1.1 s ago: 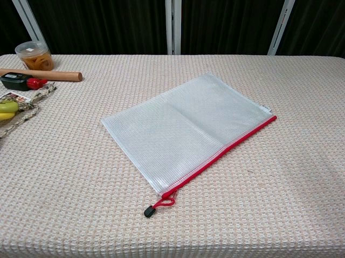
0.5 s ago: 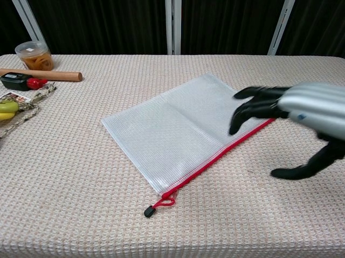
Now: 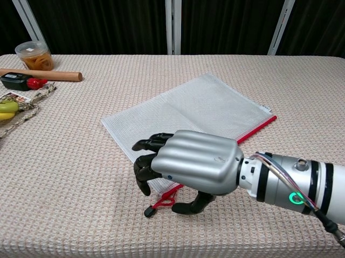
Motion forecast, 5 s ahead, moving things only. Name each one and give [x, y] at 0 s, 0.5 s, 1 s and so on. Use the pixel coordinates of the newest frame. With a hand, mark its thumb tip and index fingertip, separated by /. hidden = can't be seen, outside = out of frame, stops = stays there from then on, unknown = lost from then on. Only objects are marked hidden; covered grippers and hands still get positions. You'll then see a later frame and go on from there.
white mesh pouch with red zipper: [185, 128] [185, 128] [185, 128] [185, 121] [184, 108] [184, 100] [183, 99] [183, 99] [178, 97] [167, 95] [157, 91]
left robot hand: outside outside outside outside outside [73, 84]/[82, 33] [103, 83]/[109, 47] [113, 79]/[117, 52] [115, 75]/[109, 63] [105, 69]/[97, 61] [92, 62]/[84, 54]
right robot hand: [172, 208]/[148, 195] [167, 208]/[155, 200] [162, 203]/[160, 202] [151, 167]/[148, 167] [129, 95]/[126, 95] [115, 49]/[112, 48] [111, 41]/[108, 39] [111, 36]/[108, 35] [115, 38]/[111, 35] [140, 51]/[136, 50] [163, 67]/[159, 64]

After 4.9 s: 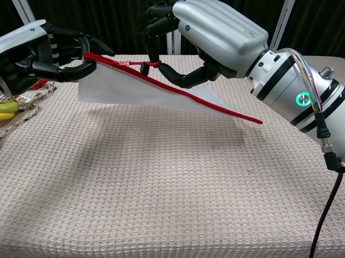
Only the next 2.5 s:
white mesh pouch with red zipper: [160, 93] [149, 86] [135, 84] [140, 86] [156, 112] [155, 114]
left robot hand: [95, 64]/[87, 56] [79, 53]/[70, 45] [59, 58]/[48, 49] [60, 67]/[50, 59] [64, 106]/[76, 67] outside
right robot hand: [160, 65]/[155, 63] [181, 73]/[177, 70] [236, 79]/[231, 76] [270, 87]/[267, 83] [280, 117]/[257, 62] outside

